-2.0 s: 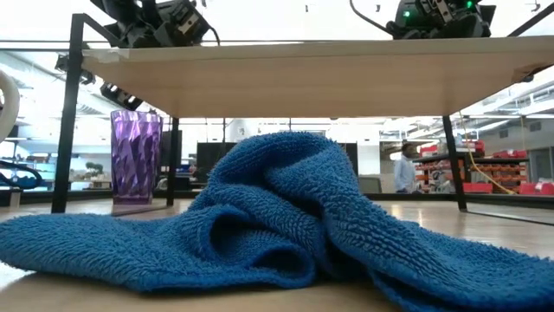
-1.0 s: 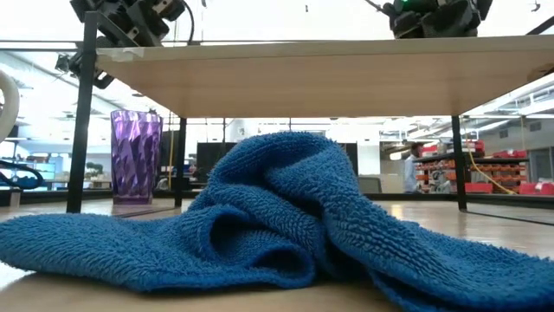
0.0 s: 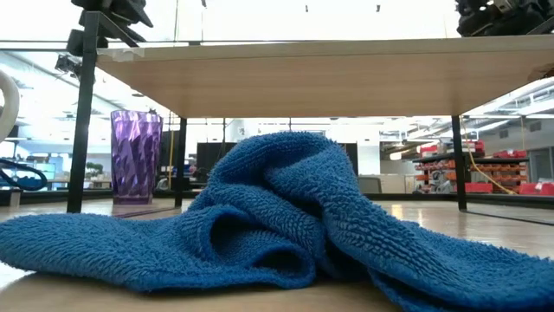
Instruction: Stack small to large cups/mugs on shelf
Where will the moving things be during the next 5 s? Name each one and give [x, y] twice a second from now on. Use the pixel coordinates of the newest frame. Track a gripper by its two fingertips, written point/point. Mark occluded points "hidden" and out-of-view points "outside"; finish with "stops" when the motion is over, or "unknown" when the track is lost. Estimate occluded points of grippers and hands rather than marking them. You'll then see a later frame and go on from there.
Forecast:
wooden shelf with black metal frame: [329, 101] [329, 101] [322, 101] [307, 101] [304, 102] [306, 104] [318, 106] stops
robot's left gripper: [145, 40]/[151, 27] [132, 57]/[138, 48] [129, 82]/[135, 75] [118, 78]/[123, 72] [123, 85]/[128, 80] [128, 86]/[133, 81] [133, 77]/[139, 71] stops
robot's right gripper: [506, 80]/[506, 80] [505, 94]/[505, 94] [492, 94]/[492, 94] [469, 99]/[469, 99] [467, 96]/[467, 96] [468, 95]/[469, 95] [474, 85]/[474, 86] [524, 82]/[525, 82] outside outside outside

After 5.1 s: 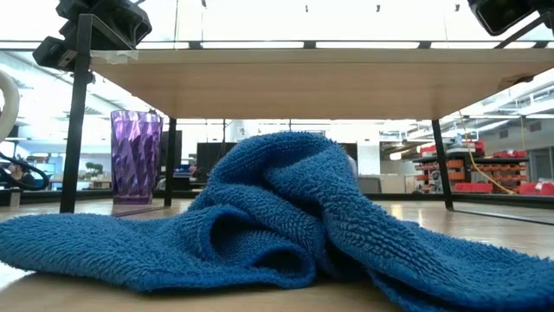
robot's left gripper: [132, 79]/[138, 73] [131, 78]/[137, 72] [129, 79]/[134, 74] [133, 78]/[138, 74] [134, 78]/[139, 73] [132, 65]/[138, 59] [151, 28]/[154, 21] outside outside outside outside
robot's right gripper: outside outside [524, 55]/[524, 55] [524, 58]/[524, 58] [529, 56]/[530, 58] [536, 46]/[538, 48] outside outside outside outside outside

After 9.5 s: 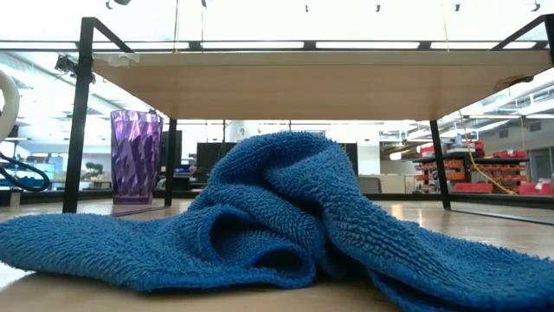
orange translucent cup: hidden hidden [552, 184] [552, 184] [545, 187] [545, 187] [545, 187] [544, 187] [538, 185] [529, 178] [525, 161]

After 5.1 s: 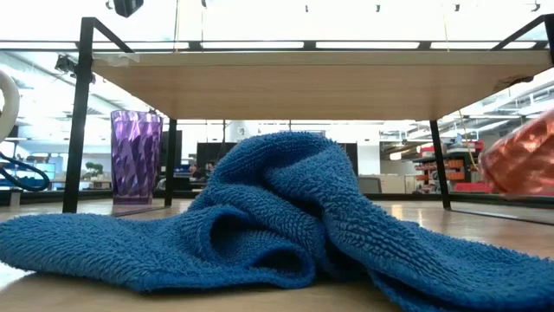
orange translucent cup: [525, 156] [536, 104] hidden hidden hidden hidden hidden hidden hidden hidden [381, 10]

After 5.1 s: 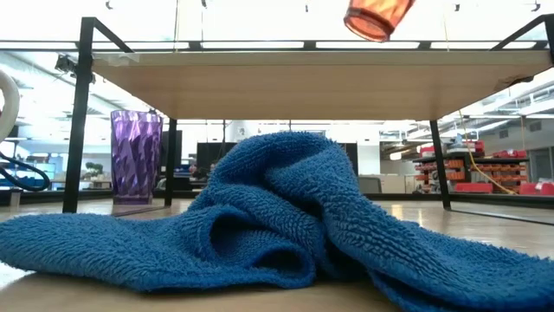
orange translucent cup: [381, 10] [413, 19] [424, 22] [426, 22] [428, 22] [429, 22] [432, 22] [435, 22] [434, 22] [428, 22] [428, 22]
robot's right gripper: outside outside [470, 4]/[471, 5] [467, 9]/[468, 10] [472, 5]/[474, 6] outside/[478, 1] outside/[479, 2] outside/[479, 2] outside/[479, 7] [452, 4]/[461, 13] outside/[448, 2]

